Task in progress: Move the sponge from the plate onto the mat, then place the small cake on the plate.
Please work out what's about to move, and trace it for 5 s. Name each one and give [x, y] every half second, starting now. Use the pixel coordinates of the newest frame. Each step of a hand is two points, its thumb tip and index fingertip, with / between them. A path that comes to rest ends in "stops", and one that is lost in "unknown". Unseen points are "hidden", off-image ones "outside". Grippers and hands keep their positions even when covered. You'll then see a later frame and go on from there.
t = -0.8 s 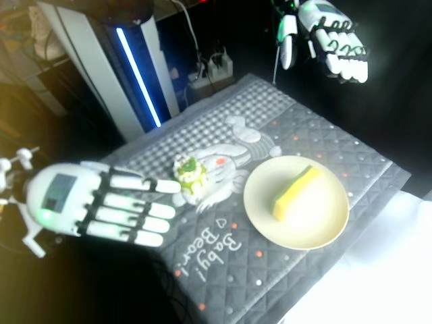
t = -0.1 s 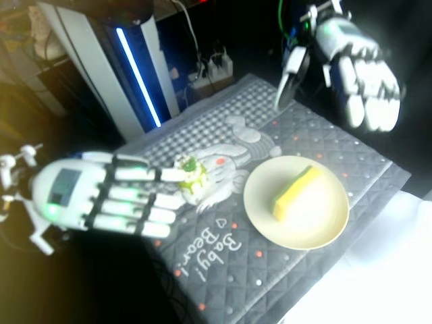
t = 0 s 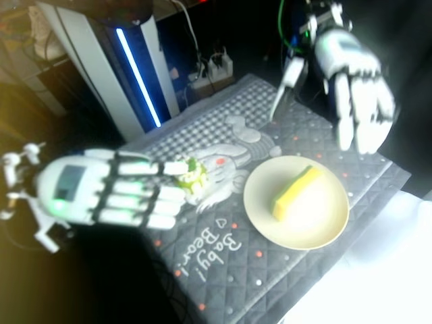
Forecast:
yellow sponge: [298, 194] [298, 194] [298, 192] [299, 160] [288, 95] [264, 109] [258, 111] stops
left robot hand: [151, 159]/[188, 167] [158, 149]/[199, 155] [159, 146]/[201, 154] [160, 143]/[202, 152] [161, 142]/[204, 152] [165, 144]/[205, 153] [176, 150]/[213, 152] [185, 153]/[220, 151] [193, 153]/[227, 150] [211, 153]/[246, 149] [246, 154]/[285, 149]
right robot hand: [271, 119]/[344, 149] [273, 171]/[329, 222] [286, 175]/[322, 207] [290, 145]/[312, 166] [276, 81]/[290, 92] [259, 93]/[267, 108] [255, 89]/[292, 106] [253, 87]/[301, 105] [254, 88]/[300, 107] [253, 89]/[297, 108] [252, 91]/[292, 110]

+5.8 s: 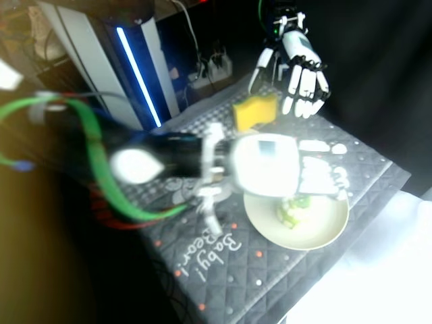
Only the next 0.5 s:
left robot hand: [301, 155]/[346, 148] [206, 147]/[247, 146]
right robot hand: [250, 93]/[285, 113] [262, 63]/[336, 62]

